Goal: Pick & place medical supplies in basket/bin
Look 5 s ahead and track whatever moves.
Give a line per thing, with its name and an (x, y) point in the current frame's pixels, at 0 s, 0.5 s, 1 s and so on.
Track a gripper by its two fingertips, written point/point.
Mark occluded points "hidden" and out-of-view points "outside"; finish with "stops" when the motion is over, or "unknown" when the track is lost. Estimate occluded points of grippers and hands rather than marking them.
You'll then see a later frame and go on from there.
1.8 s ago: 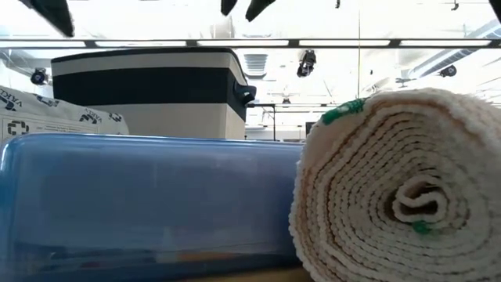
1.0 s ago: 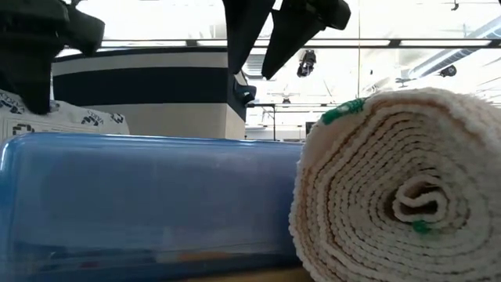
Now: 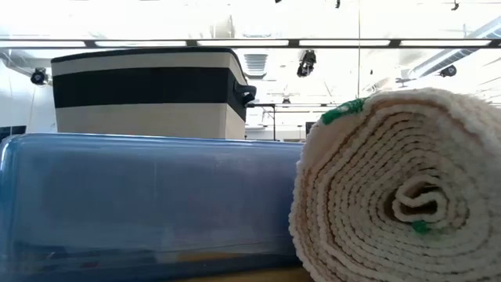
robot's left gripper: outside (164, 8)/outside outside (90, 78)/(94, 41) (93, 140)/(102, 111) (117, 137)/(133, 110) (128, 142)/(148, 118) (131, 124)/(151, 95) (134, 70)/(151, 44) (130, 87)/(148, 63) (196, 118)/(162, 121)
robot's right gripper: outside/(275, 1) (248, 2)/(274, 12) (255, 67)/(269, 67) (242, 138)/(244, 133) (223, 146)/(228, 142) (228, 174)/(229, 160) (227, 188)/(226, 177) (225, 144)/(225, 140) (219, 2)/(230, 13) (202, 24)/(210, 51) (288, 39)/(294, 53)

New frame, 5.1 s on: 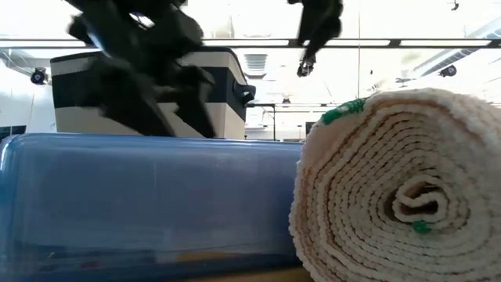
robot's left gripper: (213, 133)/(182, 143) (211, 188)/(193, 194) (233, 4)/(232, 1) (172, 66)/(177, 68) (163, 14)/(172, 6) outside (109, 59)/(111, 35) (170, 102)/(166, 70) (251, 111)/(227, 120) (257, 181)/(234, 192) (229, 54)/(227, 53)
robot's right gripper: (300, 45)/(307, 58) (329, 61)/(340, 76) (318, 47)/(322, 57) (319, 114)/(300, 111) (312, 169)/(277, 155) (290, 177)/(275, 174) outside/(219, 4) (200, 36)/(210, 53) (286, 38)/(288, 38) (314, 32)/(317, 34) (325, 97)/(320, 97)

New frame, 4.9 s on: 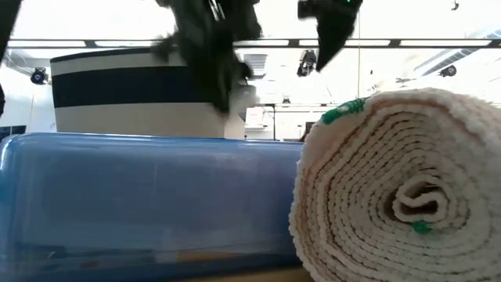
striped fabric basket: (150, 117) (150, 117) (150, 117) (150, 117) (155, 117) (172, 118) stops
small whitish package: (237, 102) (190, 13) hidden hidden hidden hidden hidden hidden hidden hidden hidden
robot's left gripper: (228, 111)/(226, 110) (188, 19)/(190, 20) (169, 36)/(178, 39) outside (117, 42)/(119, 14) (179, 44)/(177, 17) (220, 53)/(228, 49) (283, 107)/(299, 101) (306, 154)/(327, 149) (310, 147)/(313, 147) outside
robot's right gripper: (316, 74)/(317, 76) (281, 125)/(276, 122) (273, 188)/(271, 181) (257, 138)/(257, 138) (215, 7)/(218, 11) (221, 37)/(232, 51) (304, 6)/(315, 13) (349, 24)/(363, 34) (355, 36)/(368, 44) (351, 34)/(363, 41) (350, 32)/(361, 39)

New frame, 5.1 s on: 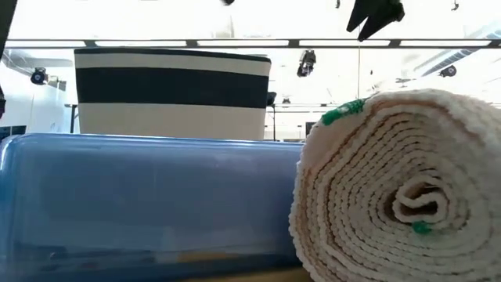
robot's left gripper: outside (175, 55)/(183, 55) (156, 32)/(158, 31) (157, 15)/(162, 9) outside outside outside outside (79, 11)/outside (90, 22)/outside (95, 40)/(88, 18)
robot's right gripper: (348, 32)/(357, 42) (363, 91)/(365, 98) (345, 75)/(352, 86) (343, 74)/(348, 85) (371, 136)/(365, 143) (364, 183)/(360, 181) (349, 189)/(351, 184) (261, 41)/(266, 48) outside/(225, 16) (310, 60)/(324, 70) (470, 116)/(432, 119)

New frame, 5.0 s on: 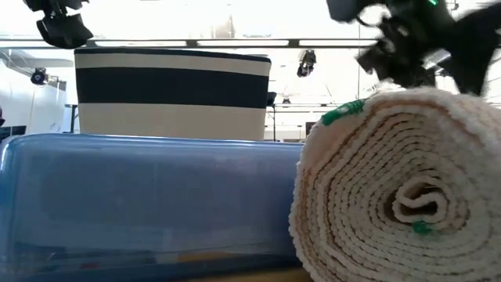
striped fabric basket: (172, 118) (172, 118) (172, 118) (172, 118) (174, 118) (187, 116) (196, 115) stops
blue plastic first aid kit: (180, 207) (180, 207) (180, 207) (180, 207) (180, 207) (180, 207) (180, 207) (180, 207) (180, 207) (176, 209) (180, 186)
rolled beige bandage: (411, 200) (411, 200) (411, 200) (411, 200) (411, 200) (411, 200) (411, 200) (411, 200) (411, 200) (427, 200) (420, 200)
robot's left gripper: (95, 40)/(88, 18) (94, 41)/(90, 18) (96, 48)/(94, 27) (95, 49)/(93, 28) (97, 51)/(93, 30) (110, 32)/(106, 4) outside (22, 34)/(50, 3) (33, 161)/(83, 114) (81, 215)/(131, 169) (106, 208)/(147, 165)
robot's right gripper: (470, 116)/(432, 119) (495, 195)/(440, 188) (435, 180)/(416, 176) (237, 5)/(250, 16) (226, 44)/(240, 61) (292, 26)/(303, 39) outside/(326, 1) outside/(317, 62) (276, 96)/(320, 153) (247, 166)/(303, 224) (233, 78)/(278, 145)

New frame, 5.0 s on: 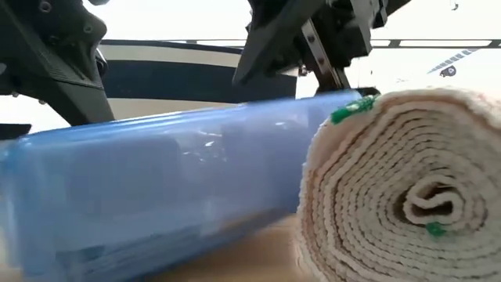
blue plastic first aid kit: (180, 186) (251, 183) (307, 181) (304, 181) (290, 182) (274, 174) (265, 135) (274, 133) (269, 131) (274, 131) (280, 125)
robot's left gripper: (106, 208)/(147, 165) (137, 195)/(167, 161) (169, 186)/(198, 154) (215, 125)/(240, 91) (220, 163)/(243, 145) (222, 186)/(246, 168) (226, 182)/(248, 167) (222, 186)/(244, 171) (219, 189)/(241, 174) (218, 187)/(240, 172) (175, 177)/(194, 164)
robot's right gripper: (233, 78)/(278, 145) outside/(217, 29) (312, 56)/(333, 83) (349, 158)/(371, 167) (340, 179)/(367, 199) (291, 121)/(313, 153) (240, 37)/(256, 77) (267, 55)/(284, 81) (256, 68)/(281, 107) (243, 55)/(277, 98) (256, 121)/(290, 146)

